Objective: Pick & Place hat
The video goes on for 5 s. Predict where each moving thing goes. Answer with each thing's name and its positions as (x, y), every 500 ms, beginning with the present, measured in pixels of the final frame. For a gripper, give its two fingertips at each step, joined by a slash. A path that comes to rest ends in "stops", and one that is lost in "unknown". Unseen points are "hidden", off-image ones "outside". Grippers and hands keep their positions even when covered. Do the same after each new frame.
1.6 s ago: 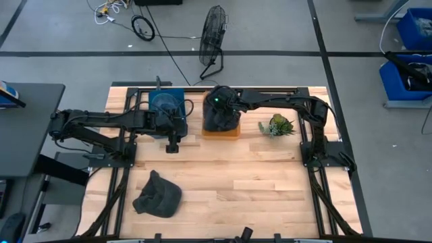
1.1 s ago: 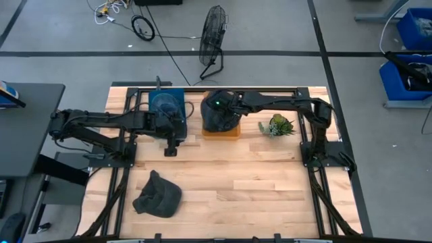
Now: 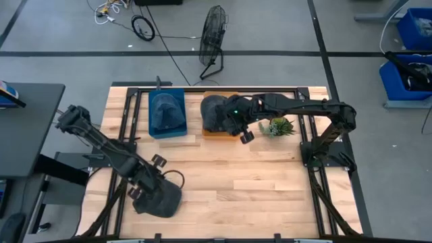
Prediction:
dark gray baseball cap: (158, 196) (157, 197) (157, 198) (164, 191) (184, 169) (204, 145) (212, 129) (219, 112) (217, 113) stops
robot's left gripper: (157, 180)/(154, 184) (162, 184)/(160, 190) (156, 181)/(151, 189) (162, 190)/(158, 196) (167, 177)/(166, 178) (193, 140)/(193, 141) (207, 102)/(207, 103) (214, 111)/(215, 111) (212, 111)/(214, 112) (212, 107)/(216, 109) (205, 97)/(208, 101)
robot's right gripper: (227, 127)/(225, 123) (226, 129)/(224, 124) (224, 128)/(222, 124) (227, 130)/(225, 125) (245, 140)/(244, 135) (254, 153)/(253, 148) (255, 173)/(254, 171) (254, 176)/(253, 174) (252, 177)/(251, 174) (249, 168)/(248, 166) (232, 132)/(232, 129)

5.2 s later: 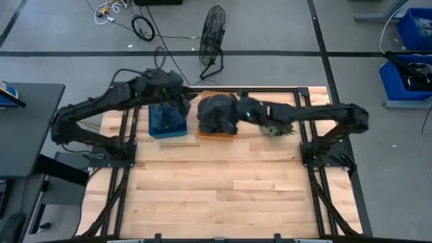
robot's left gripper: (195, 91)/(198, 95) (187, 90)/(190, 95) (185, 90)/(188, 95) (179, 91)/(182, 95) (148, 103)/(150, 108) (152, 113)/(154, 119) (156, 121)/(156, 127) (166, 128)/(166, 133) stops
robot's right gripper: (222, 111)/(222, 108) (216, 111)/(216, 111) (222, 117)/(222, 117) (229, 112)/(229, 110) (252, 116)/(252, 114) (260, 125)/(260, 123) (268, 127)/(269, 126) (268, 129)/(268, 127) stops

